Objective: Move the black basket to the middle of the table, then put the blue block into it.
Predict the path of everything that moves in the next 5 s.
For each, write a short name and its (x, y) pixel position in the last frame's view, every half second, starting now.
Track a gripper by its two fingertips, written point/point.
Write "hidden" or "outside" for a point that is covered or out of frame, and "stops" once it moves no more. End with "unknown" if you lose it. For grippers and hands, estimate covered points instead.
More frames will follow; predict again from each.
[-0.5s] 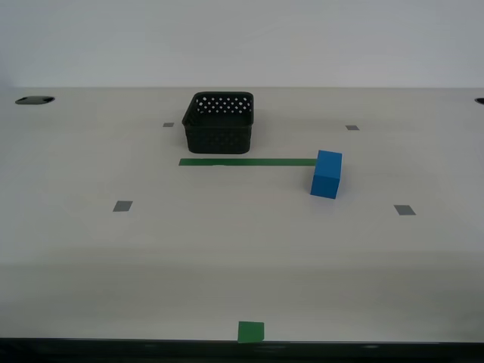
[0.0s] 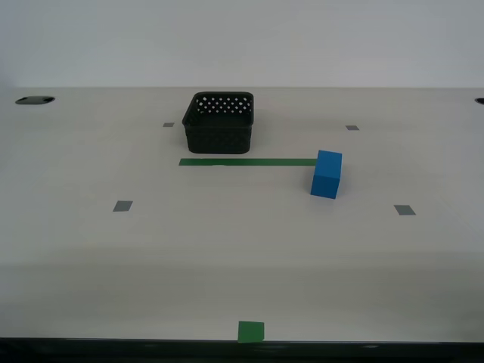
black perforated basket: (219, 123) (219, 123) (219, 123) (219, 123) (219, 123) (219, 123) (219, 123) (219, 123) (219, 123) (227, 126) (242, 134)
left gripper: outside outside outside outside outside (161, 101)/(165, 101) (166, 108)/(173, 107) (174, 120)/(188, 119) (183, 131)/(200, 129) (194, 129)/(199, 129) (207, 131)/(212, 130)

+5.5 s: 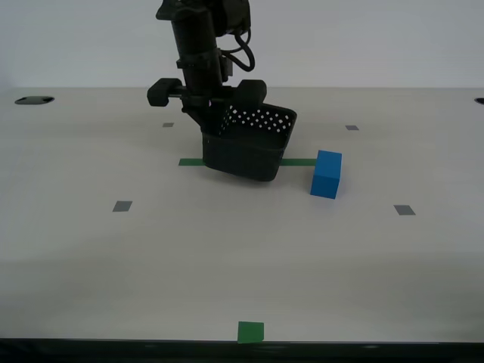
black perforated basket: (248, 139) (254, 157) stops
blue block: (327, 175) (327, 175) (327, 175) (327, 175) (327, 175) (326, 175) (327, 174) (320, 149) (287, 83) (268, 111) (260, 162)
left gripper: (211, 135)/(216, 134) (216, 150)/(222, 150) (187, 86)/(211, 92) (166, 53)/(184, 56) (145, 19)/(158, 21) (137, 8)/(147, 9) stops
right gripper: outside outside (462, 12)/(465, 17) (398, 72)/(414, 77) (333, 132)/(363, 138) (308, 167)/(344, 173) (307, 171)/(339, 173) (301, 149)/(328, 149) (271, 80)/(299, 88) (252, 91)/(282, 101) (246, 89)/(281, 105)

